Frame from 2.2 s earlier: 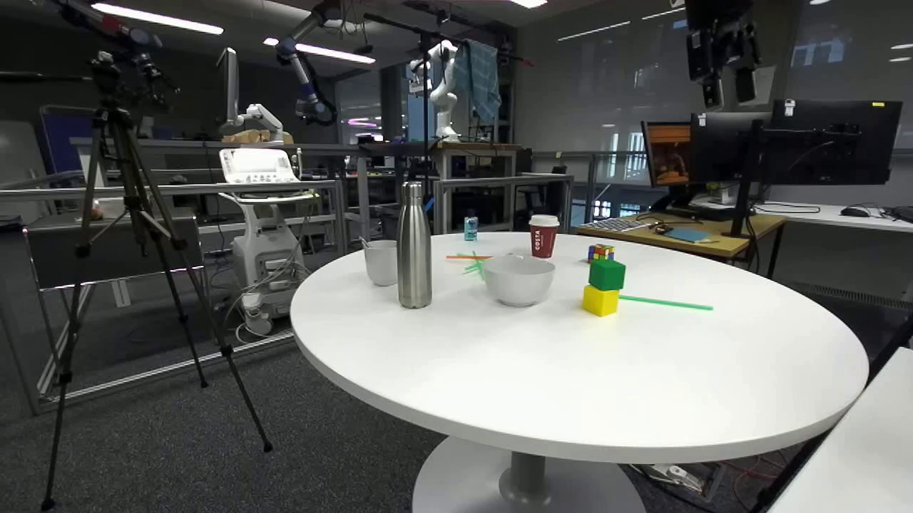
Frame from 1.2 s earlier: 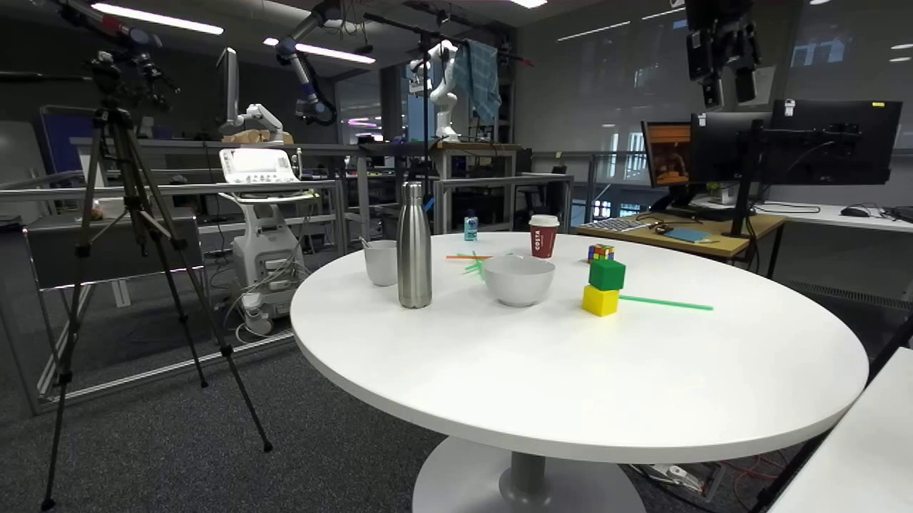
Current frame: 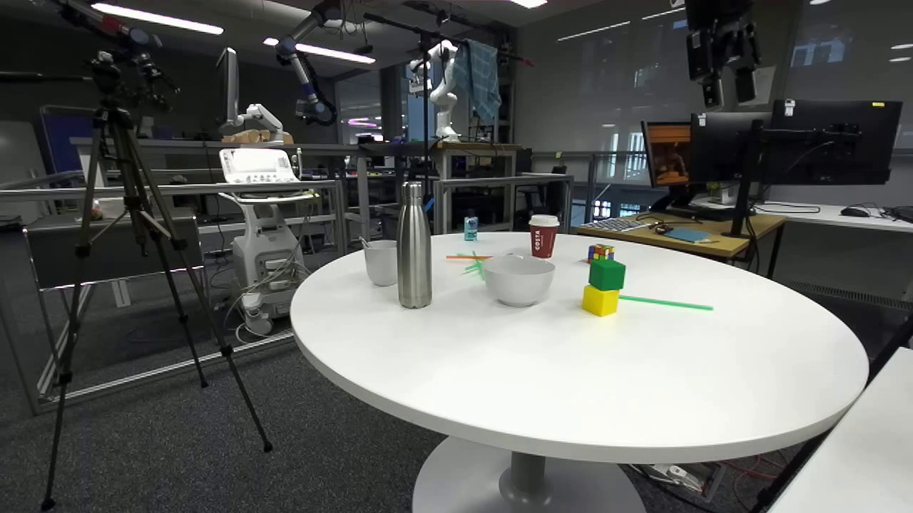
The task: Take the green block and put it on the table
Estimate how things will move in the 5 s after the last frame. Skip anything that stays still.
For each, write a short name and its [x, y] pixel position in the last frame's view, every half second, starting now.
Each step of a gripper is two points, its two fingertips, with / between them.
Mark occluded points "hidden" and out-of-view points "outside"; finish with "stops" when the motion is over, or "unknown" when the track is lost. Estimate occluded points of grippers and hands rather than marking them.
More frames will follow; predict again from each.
gripper: [745, 102]/[716, 112] [700, 120]/[669, 129] [657, 144]/[626, 150] [640, 162]/[607, 166] [639, 178]/[601, 182] [641, 200]/[601, 204] [643, 218]/[604, 224] [640, 232]/[602, 239] [635, 238]/[597, 245] stops

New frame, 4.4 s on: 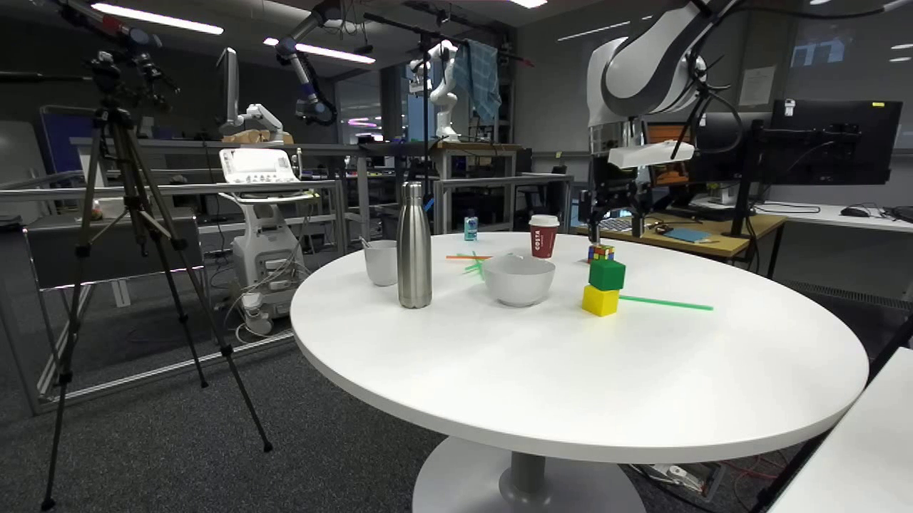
gripper: [634, 238]/[596, 245] [634, 238]/[596, 245] [632, 248]/[594, 256] [626, 257]/[589, 264] [625, 261]/[589, 268] [624, 268]/[589, 276] [618, 274]/[592, 280] [615, 275]/[595, 280] [617, 274]/[597, 279] [622, 272]/[602, 277] [628, 266]/[607, 270]

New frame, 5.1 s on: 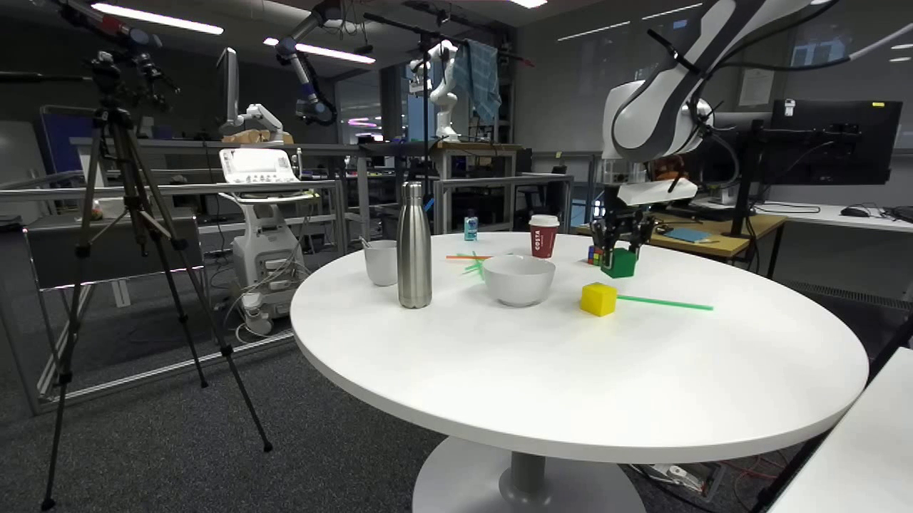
green block: [618, 264] [626, 258] [634, 254] [643, 255] [652, 262] [653, 270] [654, 279] [652, 284] [648, 288] [644, 293] [643, 295]
gripper: [629, 264]/[608, 268] [639, 259]/[617, 262] [645, 254]/[623, 256] [653, 256]/[632, 258] [665, 263]/[642, 266] [669, 277]/[646, 280] [669, 281]/[646, 285] [662, 284]/[639, 286] [658, 286]/[634, 288] [655, 294]/[632, 296] [654, 296]/[631, 297]

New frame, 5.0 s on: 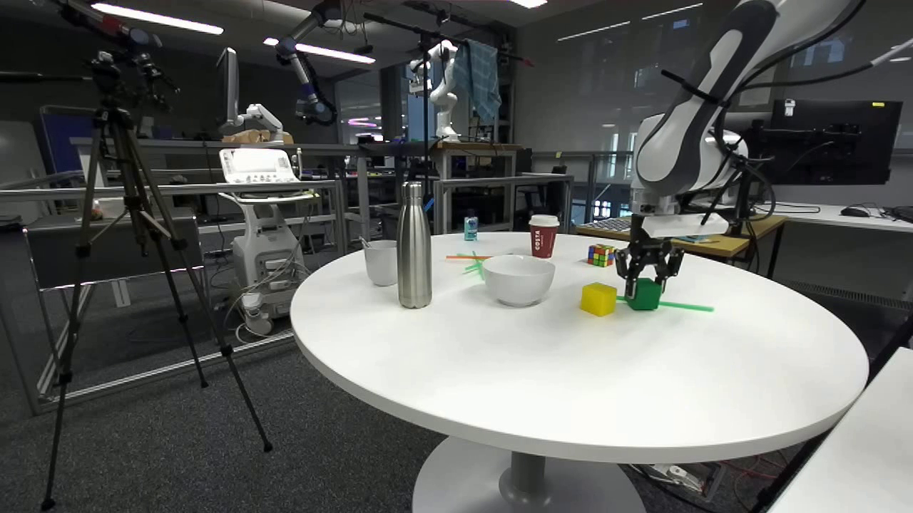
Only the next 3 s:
gripper: [654, 296]/[631, 297] [655, 299]/[631, 301] [663, 295]/[625, 298] [661, 283]/[621, 286] [659, 260]/[620, 264] [657, 232]/[617, 236] [661, 224]/[620, 227]

